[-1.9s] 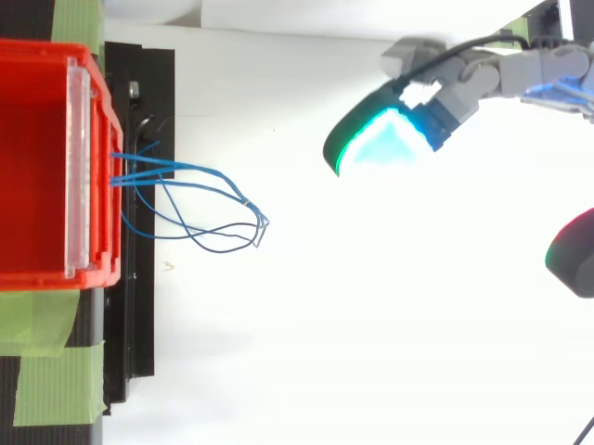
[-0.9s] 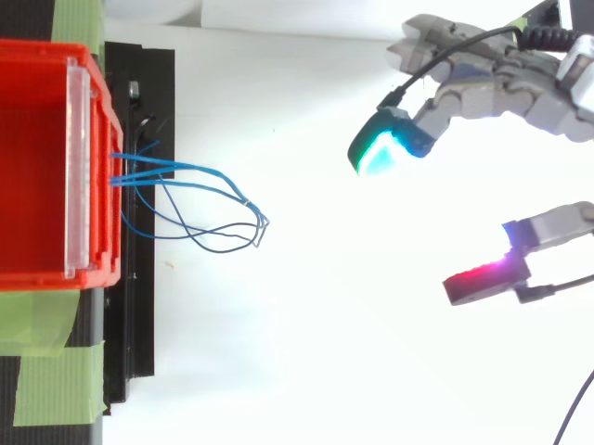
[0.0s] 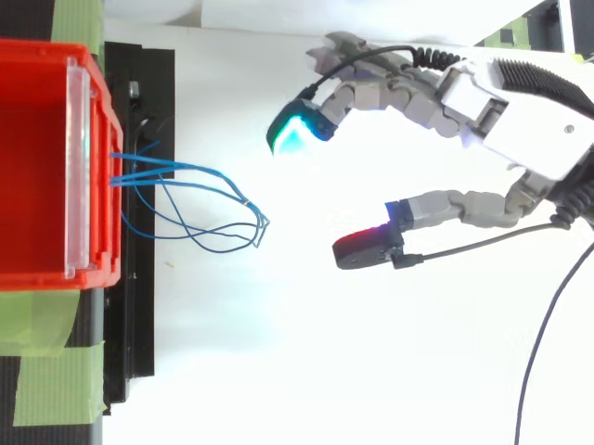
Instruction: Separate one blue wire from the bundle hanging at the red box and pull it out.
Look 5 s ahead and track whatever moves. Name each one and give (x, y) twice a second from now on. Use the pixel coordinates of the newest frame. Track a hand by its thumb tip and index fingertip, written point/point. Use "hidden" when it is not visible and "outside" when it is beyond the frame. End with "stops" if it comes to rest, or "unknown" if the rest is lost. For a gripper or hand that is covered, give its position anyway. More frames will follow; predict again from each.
blue wire bundle: (193, 198) (193, 198) (193, 198) (193, 198) (193, 198) (193, 198) (193, 198) (193, 202) (194, 218) stops
robot hand: (334, 242)/(277, 154) (298, 242)/(244, 151) (273, 262)/(220, 166) (270, 260)/(218, 163) (270, 241)/(222, 149) (267, 227)/(221, 142) (257, 231)/(212, 157) (250, 242)/(205, 172) (237, 286)/(193, 203) (238, 285)/(208, 223) (239, 273)/(210, 226)

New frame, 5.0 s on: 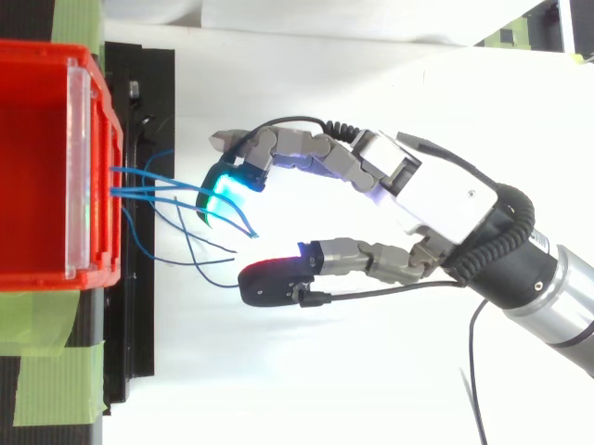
blue wire bundle: (194, 221) (195, 218) (195, 219) (194, 220) (199, 221) (210, 224) (218, 227) (231, 230) (243, 230) (254, 223) (267, 208)
robot hand: (239, 273)/(210, 226) (242, 263)/(216, 226) (243, 257)/(220, 230) (242, 257)/(216, 234) (248, 249)/(217, 237) (259, 238)/(224, 239) (264, 237)/(227, 243) (262, 236)/(227, 245) (257, 234)/(228, 244) (264, 227)/(239, 238) (288, 217)/(258, 225)

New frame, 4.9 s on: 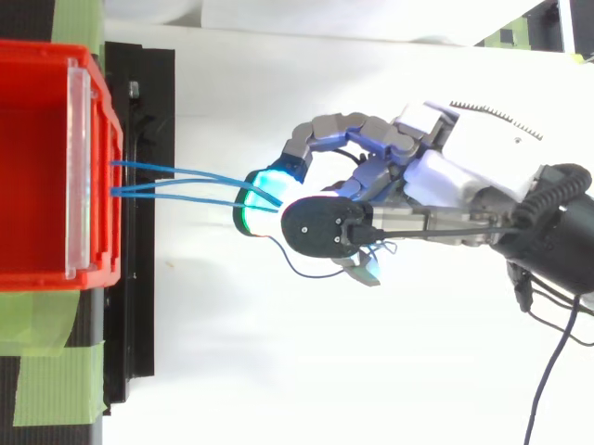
blue wire bundle: (265, 213) (274, 192) (277, 184) (277, 187) (276, 191) (277, 185) (276, 194) stops
robot hand: (280, 220)/(251, 231) (307, 208)/(274, 209) (309, 217)/(277, 202) (310, 220)/(277, 203) (309, 213)/(277, 204) (307, 226)/(278, 205) (308, 221)/(278, 207) (308, 215)/(279, 208) (306, 222)/(279, 209) (307, 238)/(279, 210) (306, 230)/(279, 210)

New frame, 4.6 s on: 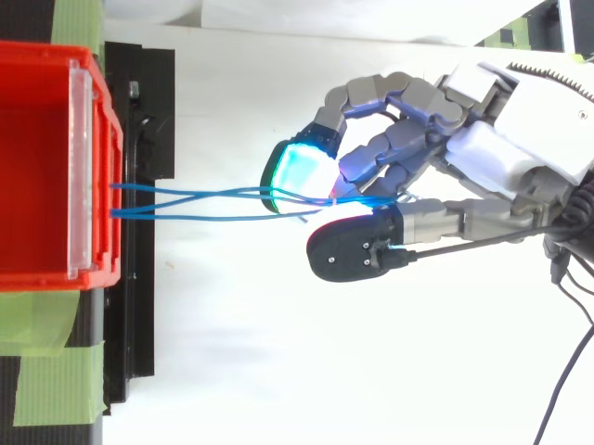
blue wire bundle: (277, 194) (276, 199) (275, 203) (274, 199) (272, 211) stops
robot hand: (307, 243)/(279, 210) (306, 225)/(279, 210) (304, 212)/(278, 210) (302, 219)/(277, 212) (303, 233)/(276, 216) (305, 231)/(276, 218) (316, 229)/(277, 227) (318, 238)/(281, 229) (312, 251)/(286, 230) (311, 239)/(282, 230) (311, 225)/(278, 230)

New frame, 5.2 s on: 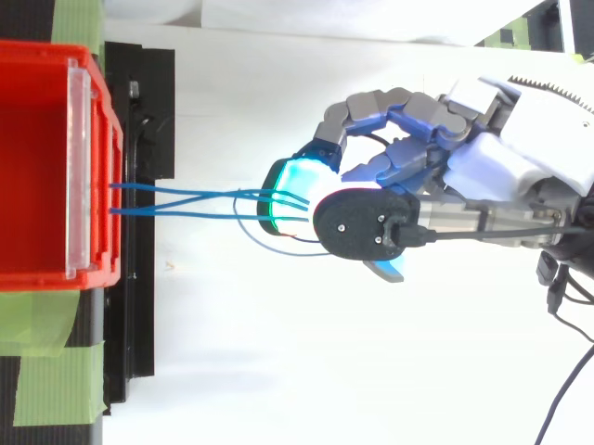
blue wire bundle: (273, 210) (274, 212) (275, 215) (273, 231) (273, 240) (274, 240) (275, 238) (275, 237) stops
robot hand: (311, 220)/(278, 230) (311, 234)/(278, 230) (310, 243)/(277, 231) (311, 258)/(275, 252) (329, 227)/(276, 260) (332, 230)/(278, 259) (325, 243)/(280, 257) (319, 256)/(282, 255) stops

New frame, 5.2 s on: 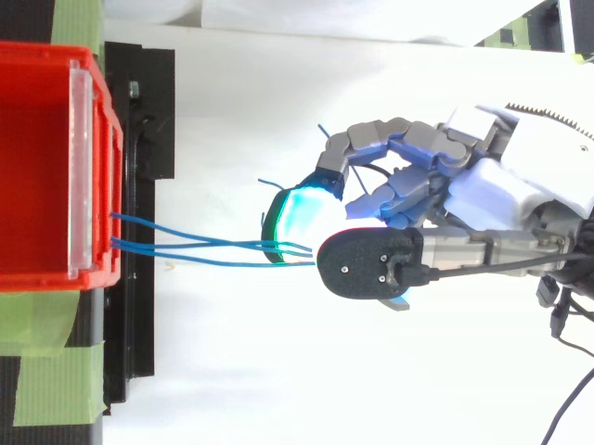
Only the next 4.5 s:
robot hand: (315, 260)/(282, 259) (323, 276)/(282, 258) (321, 284)/(281, 258) (319, 280)/(281, 258) (322, 281)/(281, 258) (316, 275)/(282, 258) (328, 298)/(281, 258) (316, 263)/(281, 258) (316, 271)/(280, 257) (319, 283)/(278, 257)

